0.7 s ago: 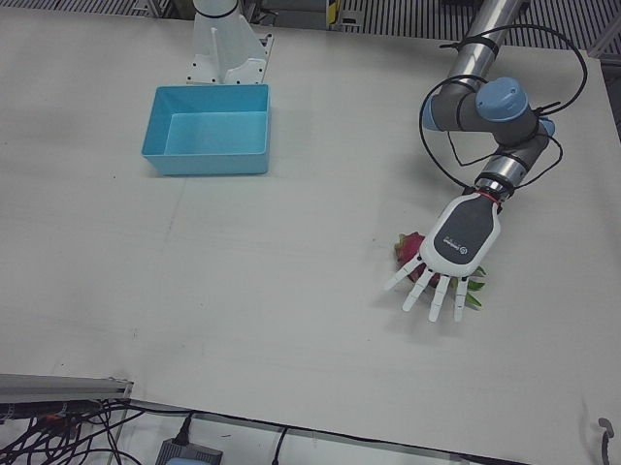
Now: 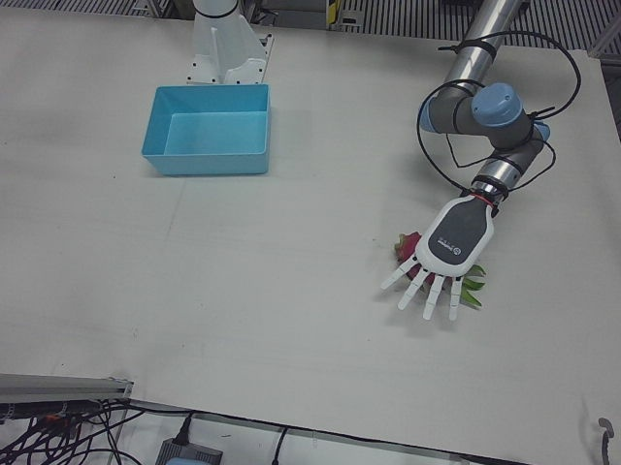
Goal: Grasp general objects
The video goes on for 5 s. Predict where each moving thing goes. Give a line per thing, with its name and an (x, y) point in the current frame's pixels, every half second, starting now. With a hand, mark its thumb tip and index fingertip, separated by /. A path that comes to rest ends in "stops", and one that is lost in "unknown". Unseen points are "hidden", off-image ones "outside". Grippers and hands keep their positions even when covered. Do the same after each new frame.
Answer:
pink dragon fruit with green leaves: (434, 264) (434, 264) (436, 264) (442, 259) (448, 248) (454, 238) (418, 214) (362, 185) (300, 154) (230, 122) (182, 99)
white five-fingered robot hand: (431, 243)/(382, 287) (433, 244)/(394, 285) (438, 244)/(405, 281) (446, 236)/(415, 274) (457, 224)/(425, 266) (467, 212)/(435, 258) (434, 193)/(399, 234) (378, 169)/(339, 202) (316, 144)/(273, 170) (243, 115)/(196, 138) (196, 92)/(146, 112)

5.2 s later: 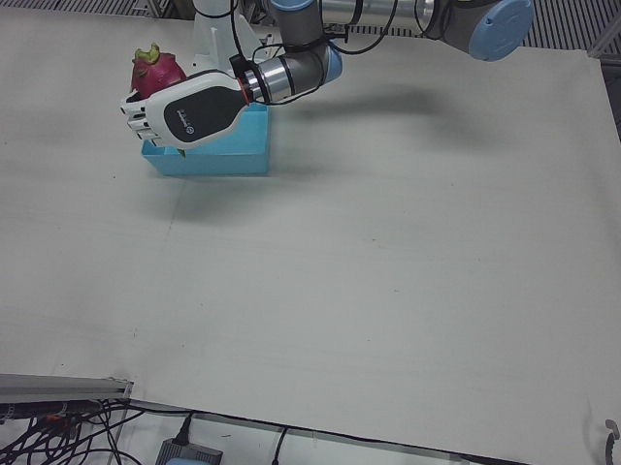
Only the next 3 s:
pink dragon fruit with green leaves: (162, 89) (154, 81) (148, 75) (146, 73) (144, 71) (182, 98) (207, 116)
white five-fingered robot hand: (176, 82)/(125, 102) (168, 74)/(117, 92) (162, 68)/(111, 84) (160, 67)/(108, 82) (158, 66)/(105, 79) (156, 68)/(82, 76) (155, 70)/(67, 74)

